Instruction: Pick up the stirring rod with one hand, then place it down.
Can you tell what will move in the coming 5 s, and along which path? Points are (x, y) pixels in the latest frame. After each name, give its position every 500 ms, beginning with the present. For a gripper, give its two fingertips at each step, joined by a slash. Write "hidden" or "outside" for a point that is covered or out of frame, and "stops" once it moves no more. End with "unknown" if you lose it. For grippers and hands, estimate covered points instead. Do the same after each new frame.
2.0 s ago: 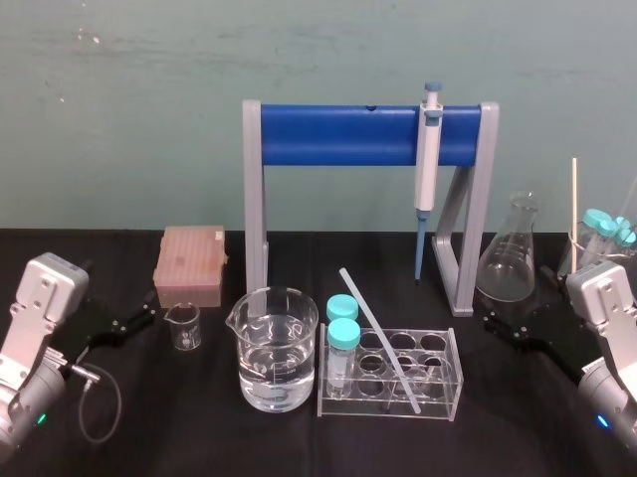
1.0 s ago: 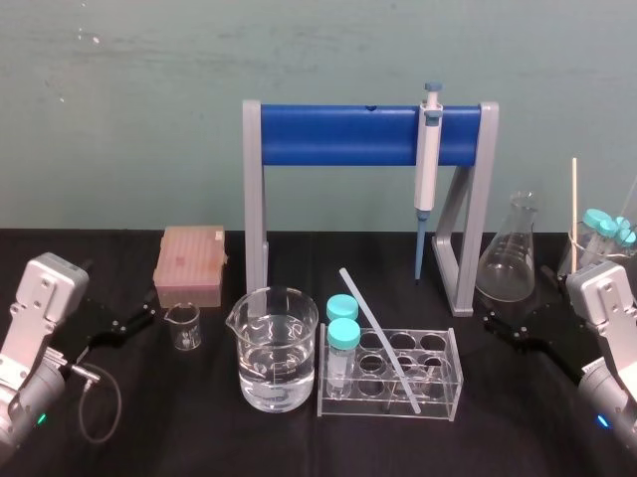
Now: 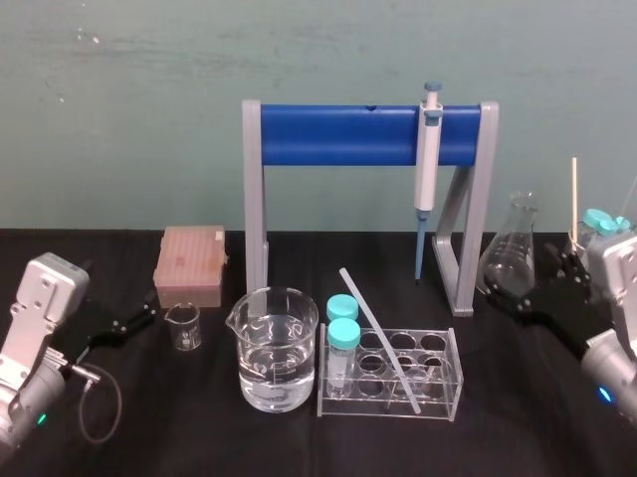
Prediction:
translucent white stirring rod: (380, 341) (380, 341) (380, 341) (380, 341) (380, 341) (380, 341) (383, 339) (384, 331) (394, 304) (416, 266) (457, 147)
robot's right gripper: (485, 270)/(541, 246) (389, 222)/(433, 205) (318, 273)/(356, 243) (318, 301)/(356, 269) (319, 306)/(358, 273) (325, 299)/(351, 277) (337, 292)/(344, 286) (341, 283)/(344, 281) (361, 256)/(365, 253) (389, 211)/(393, 207) (441, 82)/(446, 79)

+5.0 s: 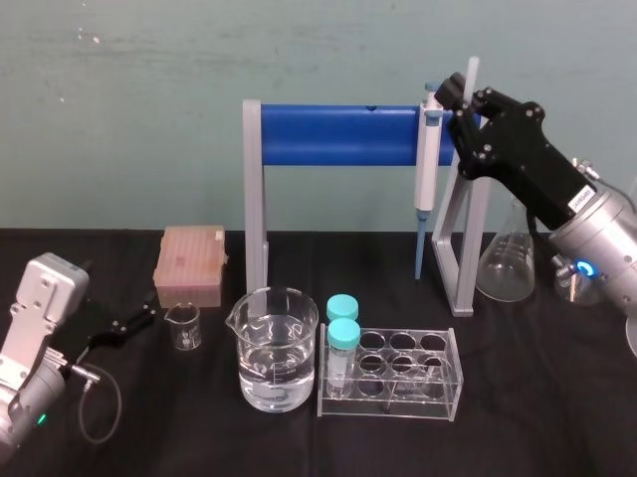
translucent white stirring rod: (457, 147) (461, 143) (454, 149) (453, 154) (454, 156) (451, 165) (439, 207) (427, 249) (416, 278) (405, 299) (402, 323)
robot's right gripper: (441, 82)/(446, 79) (445, 79)/(449, 76) (438, 86)/(443, 83) (437, 89)/(441, 86) (437, 92)/(442, 89) (435, 93)/(440, 90) (432, 96)/(437, 93) (406, 176)/(409, 173) (394, 222)/(397, 218) (380, 242)/(383, 239) (372, 272)/(376, 269)

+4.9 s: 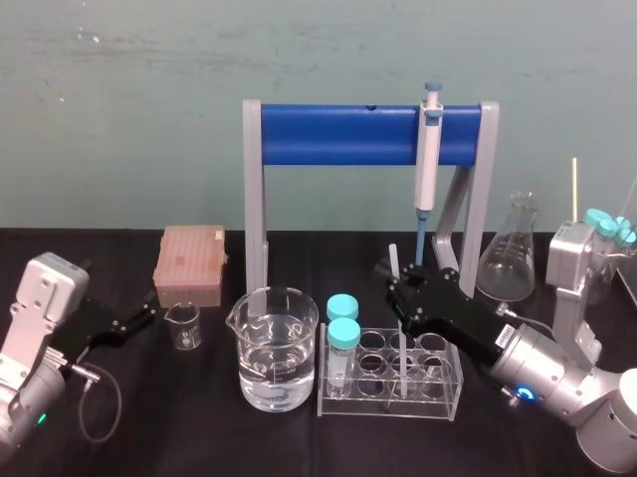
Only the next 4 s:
translucent white stirring rod: (401, 321) (403, 332) (405, 332) (394, 333) stops
robot's right gripper: (373, 267)/(376, 264) (371, 281)/(374, 278) (371, 282)/(375, 279) (360, 287)/(378, 269) (380, 267)/(418, 237) (478, 269)/(531, 259) (481, 286)/(534, 278) stops

